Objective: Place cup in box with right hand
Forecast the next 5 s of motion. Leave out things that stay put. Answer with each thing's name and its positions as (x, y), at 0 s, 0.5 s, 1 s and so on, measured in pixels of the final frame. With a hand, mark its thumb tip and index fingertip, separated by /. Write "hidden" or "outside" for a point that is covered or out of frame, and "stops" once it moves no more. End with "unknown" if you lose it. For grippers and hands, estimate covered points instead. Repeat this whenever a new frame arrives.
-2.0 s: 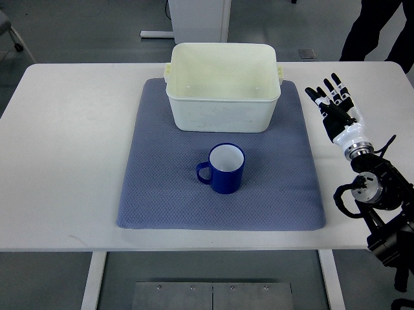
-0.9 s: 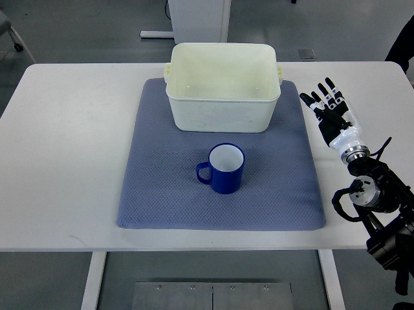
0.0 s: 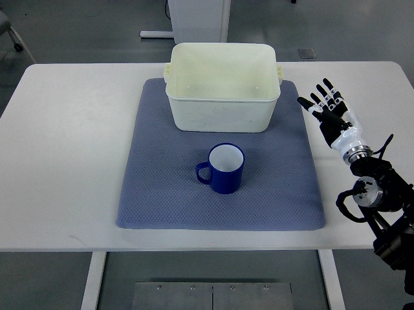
right robot hand: (298, 99)/(325, 79) (298, 94)/(324, 74) (301, 96)/(328, 76) (304, 79)/(330, 47) (306, 61)/(331, 18) (278, 96)/(288, 35) (253, 133)/(254, 68) (241, 158)/(240, 96) (239, 162)/(245, 105) (227, 167)/(237, 113) (217, 170)/(229, 117)

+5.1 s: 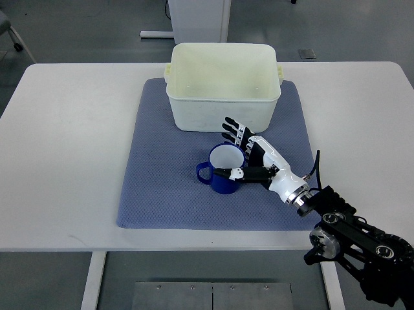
blue cup: (224, 169) (224, 169) (224, 169) (224, 169) (223, 171) (225, 160) (253, 125) (270, 80) (247, 54) (233, 58) (232, 70)
right robot hand: (214, 171)/(226, 118) (215, 173)/(227, 120) (212, 177)/(225, 124) (209, 180)/(222, 131) (208, 177)/(212, 143) (211, 165)/(214, 131) (238, 132)/(241, 95) (253, 86)/(258, 47) (229, 57)/(237, 21) (215, 60)/(225, 28) (214, 72)/(223, 41)

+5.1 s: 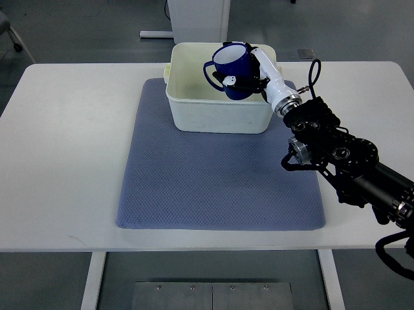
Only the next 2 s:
blue cup: (232, 72) (243, 95) (217, 102) hidden hidden
right robot hand: (213, 74)/(223, 43) (211, 83)/(237, 30) (211, 69)/(236, 14) (243, 66)/(272, 19) (283, 65)/(316, 30)

